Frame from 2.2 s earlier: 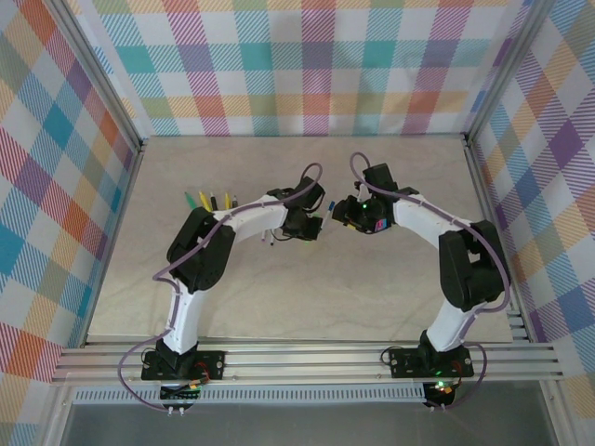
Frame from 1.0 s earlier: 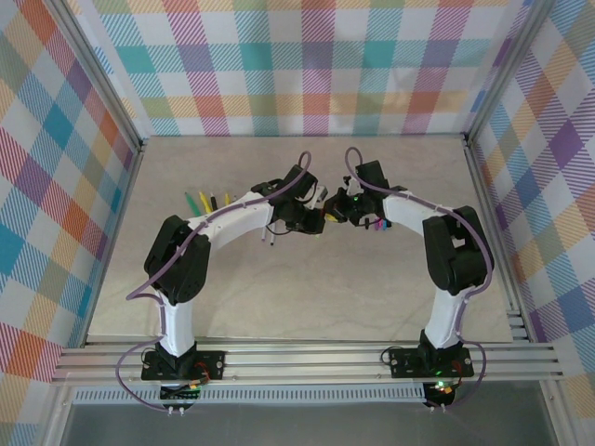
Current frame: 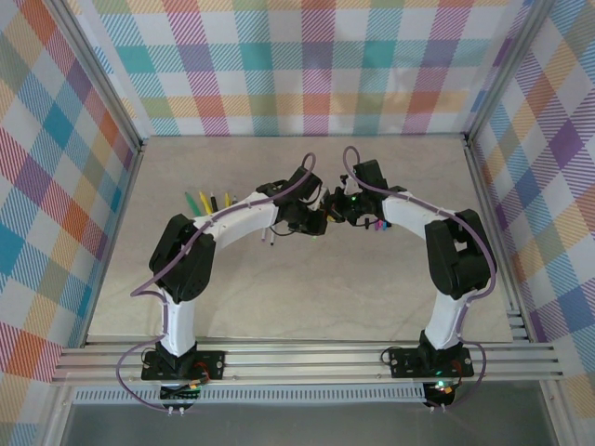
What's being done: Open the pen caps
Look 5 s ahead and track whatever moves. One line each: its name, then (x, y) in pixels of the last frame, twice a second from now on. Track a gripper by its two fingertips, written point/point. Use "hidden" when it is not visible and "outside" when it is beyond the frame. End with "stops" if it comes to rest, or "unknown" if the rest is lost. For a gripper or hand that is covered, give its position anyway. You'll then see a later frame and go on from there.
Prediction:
white pen with green end: (317, 228) (304, 231) (291, 233) (282, 235) stops
robot's left gripper: (322, 230)/(323, 230) (303, 295)/(304, 295) (291, 245)/(292, 245) (282, 234)/(283, 234) (277, 227)/(283, 229) (278, 223)/(284, 224) (281, 219)/(287, 220) (287, 213)/(293, 214) (297, 212)/(307, 213) (311, 211)/(323, 213) (320, 217)/(331, 220)
robot's right gripper: (318, 212)/(319, 213) (346, 160)/(347, 161) (347, 198)/(348, 199) (351, 208)/(353, 209) (355, 218)/(357, 219) (356, 225)/(362, 226) (355, 226)/(365, 227) (356, 228)/(368, 229) (347, 211)/(361, 214) (339, 208)/(354, 211) (345, 210)/(362, 213)

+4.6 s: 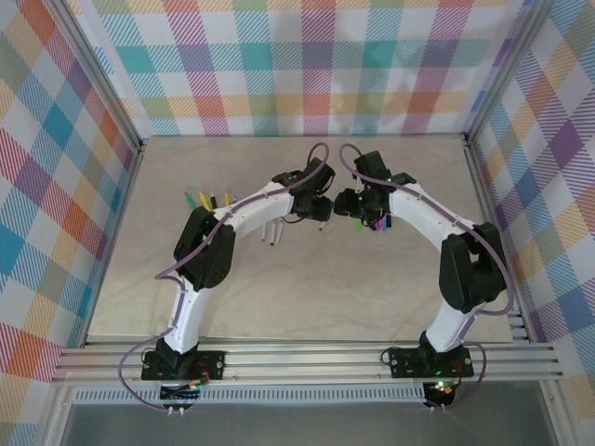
white pen with blue end: (325, 218) (325, 218) (323, 217) (321, 224) (319, 231) (318, 234) (322, 232) stops
blue pen cap: (332, 205) hidden hidden hidden (325, 220) (325, 220) (329, 219) (331, 218) hidden hidden hidden
robot's left gripper: (314, 212)/(325, 214) (322, 218)/(333, 220) (320, 220)/(327, 222) (322, 221)/(322, 221) (317, 234)/(318, 234) (317, 240)/(317, 240) (322, 236)/(322, 236) (325, 234)/(325, 234) stops
robot's right gripper: (339, 210)/(354, 213) (348, 210)/(364, 214) (353, 214)/(369, 219) (348, 212)/(363, 217) (337, 212)/(349, 219) (331, 212)/(342, 221) (327, 213)/(337, 222) (328, 214)/(331, 218) (327, 219)/(328, 220) (326, 218)/(327, 219) (326, 212)/(327, 213)

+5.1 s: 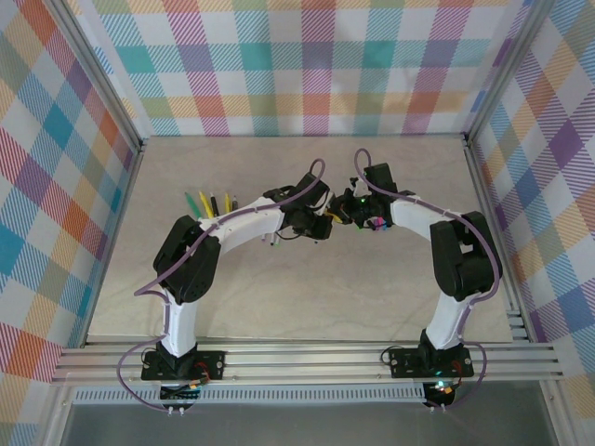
white pen with blue end: (322, 230) (321, 267) (305, 241) (292, 232) (286, 234) stops
blue pen cap: hidden (352, 154) (344, 194) (347, 215) (354, 223) (356, 226) (357, 227) (357, 227) hidden (357, 227) (357, 227)
robot's left gripper: (324, 232)/(326, 233) (326, 295)/(328, 296) (305, 235)/(307, 236) (291, 236)/(293, 237) (283, 232)/(288, 233) (284, 225)/(288, 227) (285, 204)/(290, 205) (241, 198)/(276, 199) (204, 216)/(241, 215) (160, 242)/(192, 230) (173, 227)/(204, 218)
robot's right gripper: (326, 212)/(327, 213) (338, 157)/(340, 159) (343, 193)/(345, 194) (345, 212)/(347, 213) (353, 220)/(355, 220) (354, 221)/(360, 221) (352, 203)/(362, 204) (333, 216)/(363, 217) (347, 213)/(380, 206) (370, 202)/(405, 198) (403, 212)/(436, 213)

